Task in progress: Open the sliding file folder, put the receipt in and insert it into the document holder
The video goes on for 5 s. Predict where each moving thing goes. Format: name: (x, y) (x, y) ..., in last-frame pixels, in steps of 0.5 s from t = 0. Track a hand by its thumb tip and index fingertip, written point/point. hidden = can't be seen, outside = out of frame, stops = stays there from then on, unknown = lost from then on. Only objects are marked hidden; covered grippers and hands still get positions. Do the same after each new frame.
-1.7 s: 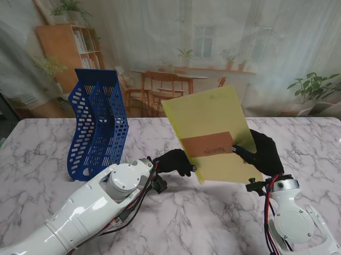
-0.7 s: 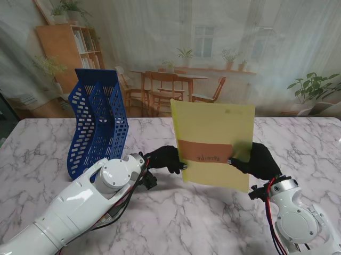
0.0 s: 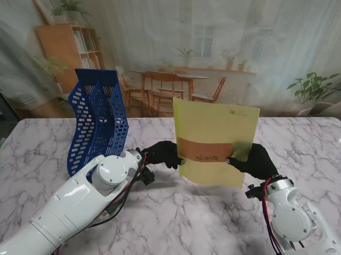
yellow file folder with orange label: (214, 142) (210, 141) (208, 144) (207, 145) (209, 147) (210, 149) (210, 151) (207, 150) (205, 148) (208, 144) (209, 138)
left black-gloved robot hand: (184, 161)/(185, 151) (184, 166)/(186, 156) (187, 168)/(187, 158) (187, 165)/(188, 156) (184, 162)/(186, 152) (183, 159)/(185, 149) (183, 157)/(185, 146) (185, 154)/(183, 145) (188, 153)/(183, 146) (193, 151)/(186, 145) (193, 145)/(185, 140)
right black-gloved robot hand: (226, 160)/(235, 146) (228, 156)/(235, 142) (228, 154)/(233, 140) (227, 155)/(231, 141) (227, 161)/(233, 146) (226, 163)/(233, 149) (224, 165)/(232, 151) (223, 163)/(230, 150) (223, 161)/(228, 147) (224, 160)/(230, 145) (224, 154)/(231, 140)

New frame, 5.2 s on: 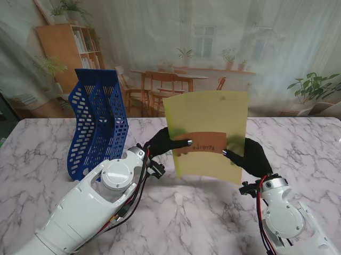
yellow file folder with orange label: (208, 135) (196, 120) (181, 104) (143, 83) (94, 73) (53, 72) (52, 72) (57, 71) (68, 81) (78, 93) (89, 103)
left black-gloved robot hand: (192, 142)/(184, 138) (180, 131)/(170, 124) (165, 119)/(156, 112) (132, 105)/(121, 100) (89, 99)/(74, 94) (53, 98)/(35, 94) (54, 99)/(40, 96) (61, 97)/(46, 97) (74, 105)/(61, 105) (83, 113)/(71, 110) (89, 116)/(78, 111)
right black-gloved robot hand: (223, 152)/(231, 138) (218, 151)/(228, 131) (221, 148)/(226, 123) (220, 145)/(227, 123) (219, 145)/(226, 124) (218, 144)/(224, 124) stops

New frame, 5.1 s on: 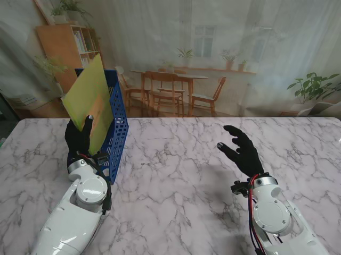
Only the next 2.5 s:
yellow file folder with orange label: (91, 105) (94, 122) (91, 123) stops
left black-gloved robot hand: (91, 116)/(79, 111) (95, 109)/(78, 98) (92, 77)/(81, 61) (113, 72)/(114, 61) (150, 112)/(156, 107) (156, 149)/(158, 146)
right black-gloved robot hand: (218, 144)/(224, 127) (218, 144)/(224, 127) (217, 144)/(223, 127) (216, 144)/(220, 128) (210, 147)/(212, 132) (197, 151)/(197, 140)

